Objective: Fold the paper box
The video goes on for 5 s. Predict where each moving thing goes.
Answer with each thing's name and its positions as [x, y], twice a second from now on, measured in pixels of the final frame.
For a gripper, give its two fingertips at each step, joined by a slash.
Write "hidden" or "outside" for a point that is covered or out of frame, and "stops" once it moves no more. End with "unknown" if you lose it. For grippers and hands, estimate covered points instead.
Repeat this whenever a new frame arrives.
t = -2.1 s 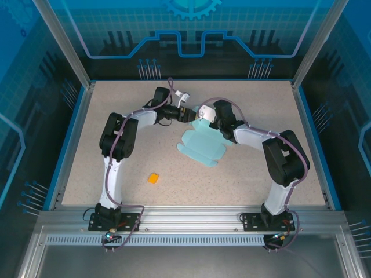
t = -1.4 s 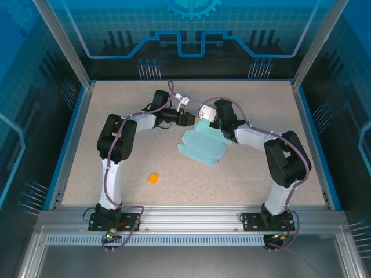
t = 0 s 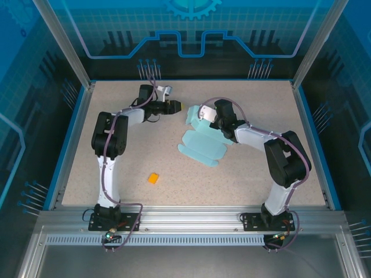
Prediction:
light blue paper box: [207, 137] [208, 137] [208, 137] [208, 138] [207, 142] [205, 145] [205, 148] stops
robot's left gripper: [179, 108]/[184, 107] [190, 113]/[194, 114] [193, 116]/[197, 118] [195, 120]/[199, 122] [193, 122]/[197, 125] [192, 128]/[196, 130] stops
robot's right gripper: [215, 112]/[215, 112] [214, 111]/[215, 111] [214, 112]/[214, 111] [213, 113]/[213, 113] [211, 115]/[211, 114] [209, 120]/[209, 119] [208, 123]/[209, 123] [208, 124]/[208, 124] stops

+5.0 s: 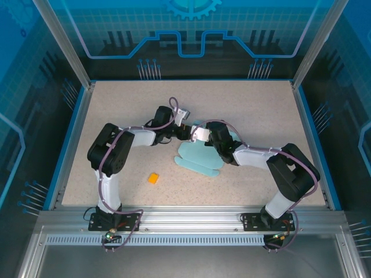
light blue paper box: [205, 148] [205, 148] [204, 147] [202, 146] [200, 145] stops
robot's left gripper: [190, 129]/[196, 132] [192, 128]/[195, 130] [192, 127]/[194, 128] stops

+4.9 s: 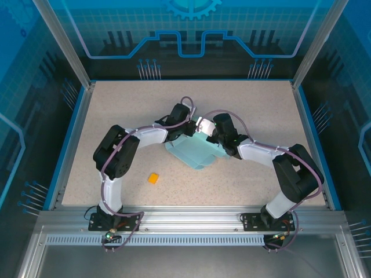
robot's left gripper: [189, 124]/[194, 125] [184, 126]/[193, 129] [184, 130]/[193, 133] [186, 130]/[192, 133] [188, 129]/[192, 131] [189, 128]/[192, 129] [189, 128]/[193, 129] [184, 128]/[192, 130] [185, 123]/[193, 125] [189, 126]/[194, 128] [193, 127]/[194, 128]

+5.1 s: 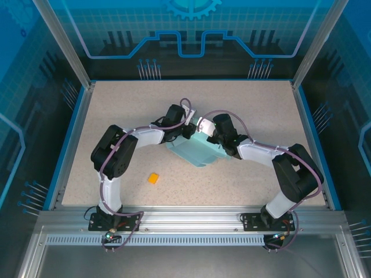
light blue paper box: [200, 142] [198, 139] [196, 134] [194, 133] stops
robot's left gripper: [193, 127]/[194, 128] [187, 123]/[188, 124] [180, 121]/[181, 121] [179, 120]/[180, 120] stops
robot's right gripper: [210, 126]/[211, 125] [207, 127]/[212, 119] [208, 123]/[218, 116] [208, 129]/[218, 124] [209, 125]/[219, 120] [210, 121]/[220, 117] [203, 124]/[211, 121] [201, 126]/[209, 125] [211, 137]/[221, 136] [212, 137]/[221, 138] [210, 134]/[219, 136]

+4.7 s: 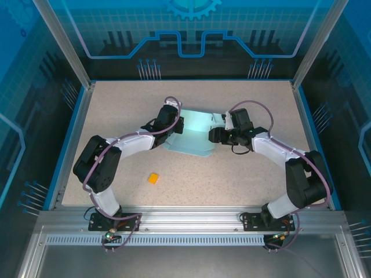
robot's right gripper: [210, 136]/[220, 138] [209, 132]/[218, 134] [206, 128]/[214, 129] [198, 131]/[206, 132] [199, 133]/[207, 133] [206, 132]/[215, 130] [231, 124]/[241, 122] [232, 133]/[240, 133] [220, 131]/[226, 131] [214, 128]/[220, 127] [210, 127]/[215, 126]

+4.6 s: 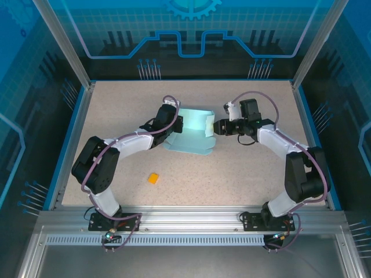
robot's right gripper: [213, 128]/[219, 127] [209, 126]/[213, 126] [206, 125]/[211, 124] [206, 125]/[211, 123] [208, 122]/[212, 121] [212, 120]/[215, 119] [213, 117]/[216, 116] [210, 118]/[217, 116] [210, 116]/[215, 115] [212, 114]/[215, 113] [214, 113]/[216, 112]

